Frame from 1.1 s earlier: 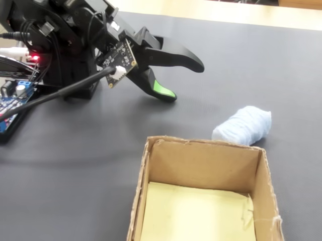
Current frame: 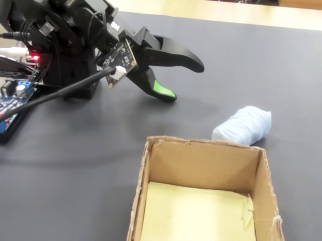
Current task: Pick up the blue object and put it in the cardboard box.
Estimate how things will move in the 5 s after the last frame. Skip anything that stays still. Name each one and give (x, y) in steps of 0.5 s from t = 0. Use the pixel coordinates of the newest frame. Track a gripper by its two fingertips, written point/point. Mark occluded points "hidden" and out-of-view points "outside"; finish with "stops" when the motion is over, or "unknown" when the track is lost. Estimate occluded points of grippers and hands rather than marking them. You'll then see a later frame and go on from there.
light blue thread spool: (242, 128) (242, 128) (242, 128) (242, 128) (242, 128) (242, 128) (242, 128) (246, 124) (254, 116) (262, 107) (236, 118)
gripper: (192, 83)/(171, 98) (192, 83)/(171, 98) (192, 83)/(171, 98) (192, 82)/(171, 98) (193, 84)/(172, 97) (199, 82)/(179, 92) (251, 68)/(225, 80) (248, 130)/(220, 124) (244, 139)/(228, 135) (278, 106)/(261, 112) (259, 120)/(246, 129)

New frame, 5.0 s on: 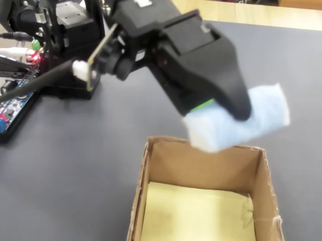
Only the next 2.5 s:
light blue thread spool: (236, 118) (208, 172) (197, 215) (194, 212) stops
gripper: (259, 120)/(246, 129) (224, 167)/(205, 165) (265, 89)/(240, 109) (242, 45)/(223, 69) (203, 74)/(185, 90) (192, 87)/(172, 98)

